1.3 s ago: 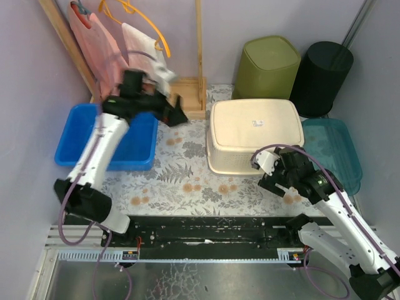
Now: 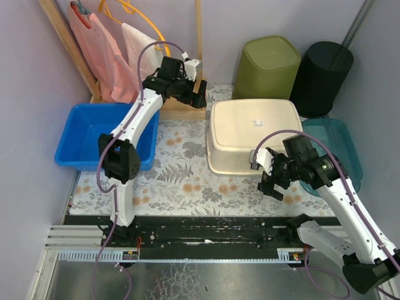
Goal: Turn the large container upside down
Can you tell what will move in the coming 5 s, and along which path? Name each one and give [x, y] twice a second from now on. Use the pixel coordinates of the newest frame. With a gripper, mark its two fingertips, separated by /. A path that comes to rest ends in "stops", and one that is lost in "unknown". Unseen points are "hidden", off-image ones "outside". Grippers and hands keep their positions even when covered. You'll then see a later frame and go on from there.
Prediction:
white cloth: [144, 55] [144, 55] [144, 55] [144, 55] [144, 55] [146, 52] [147, 50] [137, 39] [122, 24] [116, 22] [161, 95]
pink garment: [107, 61] [107, 61] [107, 61] [107, 61] [107, 61] [105, 60] [105, 60] [102, 60] [99, 61] [97, 63] [103, 64]
robot's left gripper: [189, 97]/[205, 104] [202, 75]/[220, 80] [217, 83]/[235, 91] [217, 88]/[235, 97] [177, 79]/[200, 81] [159, 93]/[176, 86] [164, 99]/[180, 93] [176, 100]/[191, 93] [173, 94]/[189, 89] [185, 42]/[194, 47] [207, 83]/[209, 80]
robot's right gripper: [263, 193]/[268, 170] [266, 198]/[272, 175] [267, 199]/[273, 177] [268, 201]/[275, 179] [266, 197]/[274, 174] [267, 196]/[276, 173] stops

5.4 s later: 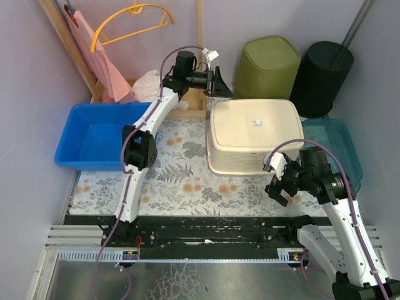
cream plastic basket: [255, 136] [255, 136] [255, 136] [255, 136] [255, 136] [255, 136] [253, 140] [250, 144] [245, 143] [251, 149] [262, 148]
olive green bin: [266, 74] [266, 74] [266, 74] [266, 74] [266, 74] [266, 74] [265, 74] [262, 74] [251, 73] stops
robot's left gripper: [226, 94]/[231, 93] [216, 92]/[226, 94] [198, 84]/[198, 84] [198, 93]/[201, 92] [206, 86]/[207, 85] [213, 95]/[214, 95] [218, 116]/[218, 116] [217, 124]/[217, 124] [209, 130]/[209, 130] [226, 178]/[227, 179] [231, 181]/[231, 181]
robot's right gripper: [268, 195]/[278, 174] [269, 196]/[278, 175] [268, 196]/[277, 175] [268, 196]/[278, 175] [269, 197]/[278, 177] [272, 196]/[281, 176] [278, 179]/[291, 161] [279, 168]/[293, 151] [278, 158]/[293, 142] [311, 136]/[329, 124] [301, 111]/[325, 98]

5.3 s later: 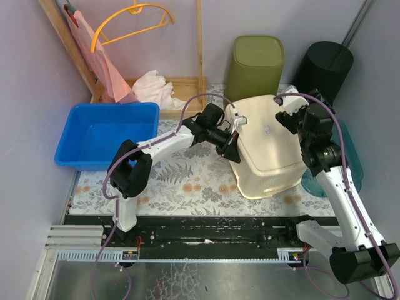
blue plastic tub: [107, 136] [107, 136] [107, 136] [107, 136] [107, 136] [107, 137] [107, 137] [104, 138] [120, 145] [148, 140] [165, 151]
robot's left gripper: [241, 161]/[241, 161] [241, 143]/[241, 143] [143, 96]/[161, 106] [93, 127]/[107, 126] [96, 143]/[106, 141] [96, 145]/[106, 142] [99, 145]/[108, 143] [99, 146]/[108, 143] [84, 119]/[97, 119] [86, 114]/[98, 113] [99, 124]/[110, 123]
robot's right gripper: [296, 115]/[320, 100] [283, 128]/[304, 112] [238, 130]/[247, 114] [176, 123]/[184, 116] [165, 119]/[174, 122] [148, 120]/[156, 122] [145, 126]/[154, 128] [149, 129]/[149, 129] [174, 137]/[174, 136] [206, 153]/[206, 152] [215, 179]/[213, 158]

